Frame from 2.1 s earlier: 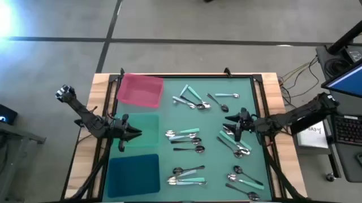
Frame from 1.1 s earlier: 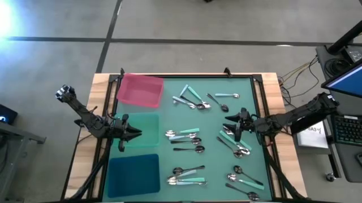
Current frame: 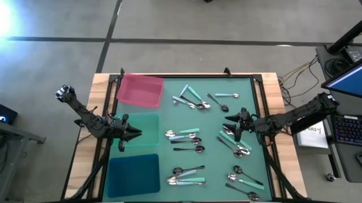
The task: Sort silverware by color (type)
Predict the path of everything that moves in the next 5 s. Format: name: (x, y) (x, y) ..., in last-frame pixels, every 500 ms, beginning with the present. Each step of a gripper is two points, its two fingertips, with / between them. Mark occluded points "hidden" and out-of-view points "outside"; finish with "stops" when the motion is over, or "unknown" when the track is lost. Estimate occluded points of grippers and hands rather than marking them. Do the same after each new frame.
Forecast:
robot's right gripper: (223, 124)/(224, 118) (223, 124)/(224, 118) (223, 124)/(225, 118) (223, 124)/(225, 118) (223, 122)/(225, 116) (223, 121)/(225, 116) (223, 116)/(225, 111) (224, 108)/(227, 103) (228, 98)/(233, 94) (222, 101)/(227, 97) (219, 106)/(225, 102)

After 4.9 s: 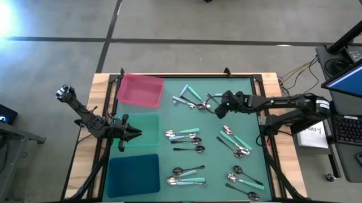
robot's left gripper: (142, 132)/(142, 134) (142, 132)/(142, 134) (142, 132)/(142, 134) (142, 132)/(142, 134) (142, 132)/(142, 134) (142, 132)/(142, 134) (142, 131)/(142, 132) (142, 124)/(142, 125) (141, 121)/(142, 123) (141, 117)/(141, 119) (143, 118)/(143, 119)
robot's right gripper: (219, 106)/(225, 102) (221, 106)/(226, 102) (221, 106)/(226, 103) (222, 104)/(223, 104) (220, 105)/(220, 105) (218, 105)/(218, 105) (218, 106)/(218, 105) (218, 107)/(221, 104) (217, 106)/(219, 104) (217, 108)/(217, 107) (214, 102)/(214, 102)

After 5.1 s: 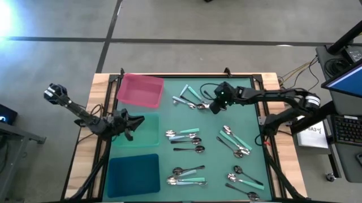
black spoon: (215, 100) (203, 100) (199, 101) (195, 101) (192, 102) (191, 102) (187, 103) (185, 104) (187, 102) stops
robot's left gripper: (145, 117)/(145, 118) (164, 115)/(165, 118) (183, 105)/(185, 108) (186, 96)/(188, 99) (187, 95)/(189, 98) (190, 99)/(190, 99) (190, 96)/(190, 96) (186, 87)/(186, 87) (185, 106)/(185, 106) (184, 108)/(186, 111) (184, 109)/(186, 112)
robot's right gripper: (214, 101)/(214, 101) (203, 102)/(203, 102) (197, 104)/(197, 104) (196, 101)/(196, 101) (195, 102)/(195, 102) (195, 102)/(195, 102) (195, 102)/(195, 101) (195, 102)/(196, 96) (202, 100)/(204, 95) (220, 96)/(224, 93) (223, 100)/(227, 97)

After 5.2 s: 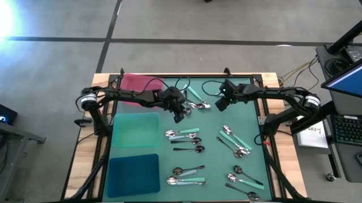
spoon with light blue handle: (227, 95) (227, 96) (226, 97) (220, 96) (202, 96) (194, 100) (192, 100) (192, 100) (184, 95) hidden hidden
robot's left gripper: (184, 109)/(186, 112) (184, 109)/(185, 113) (184, 110)/(185, 113) (190, 105)/(191, 109) (190, 101)/(190, 104) (194, 103)/(195, 106) (197, 102)/(197, 104) (197, 104)/(197, 104) (189, 97)/(189, 98) (167, 89)/(167, 89) (157, 84)/(158, 84)
robot's right gripper: (223, 100)/(226, 97) (222, 96)/(225, 93) (223, 99)/(224, 99) (217, 94)/(217, 93) (198, 96)/(199, 95) (193, 101)/(193, 100) (191, 103)/(191, 102) (191, 103)/(192, 101) (199, 100)/(200, 94) (205, 105)/(206, 100) (205, 106)/(206, 101)

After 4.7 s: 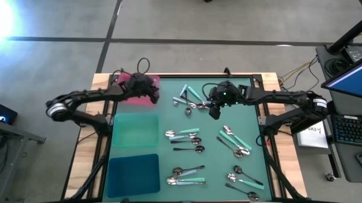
spoon with light blue handle: (181, 94) (181, 94) (181, 94) (181, 94) (181, 94) (181, 94) (181, 94) (181, 94) (179, 95) (174, 97) (174, 98)
robot's left gripper: (157, 88)/(157, 89) (155, 83)/(155, 84) (143, 92)/(144, 93) (147, 88)/(150, 91) (158, 95)/(160, 99) (160, 103)/(162, 108) (156, 105)/(158, 110) (155, 105)/(156, 110) (153, 105)/(154, 110) (152, 108)/(154, 112) (159, 110)/(159, 115)
robot's right gripper: (205, 106)/(206, 101) (205, 106)/(207, 102) (205, 106)/(207, 102) (204, 104)/(206, 101) (195, 105)/(198, 102) (188, 102)/(191, 99) (186, 99)/(189, 97) (186, 101)/(189, 99) (186, 100)/(187, 99) (185, 99)/(185, 99) (176, 98)/(176, 98)

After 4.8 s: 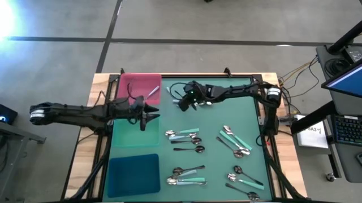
black spoon: (186, 100) (178, 104) (170, 107) (166, 109) (165, 109) (165, 109) (166, 112) (168, 115) (169, 119) (164, 122) (146, 124)
robot's left gripper: (159, 111)/(160, 115) (162, 108)/(162, 112) (170, 105)/(170, 109) (174, 108)/(174, 113) (172, 108)/(172, 113) (174, 110)/(174, 114) (175, 112)/(175, 112) (173, 114)/(173, 114) (170, 120)/(170, 120) (169, 127)/(169, 127) (144, 126)/(144, 126)
robot's right gripper: (182, 98)/(182, 98) (168, 103)/(168, 103) (165, 107)/(165, 107) (165, 109)/(165, 109) (165, 109)/(165, 109) (165, 109)/(165, 109) (165, 109)/(165, 109) (168, 112)/(168, 110) (180, 114)/(180, 110) (181, 116)/(181, 112) (184, 117)/(184, 114)

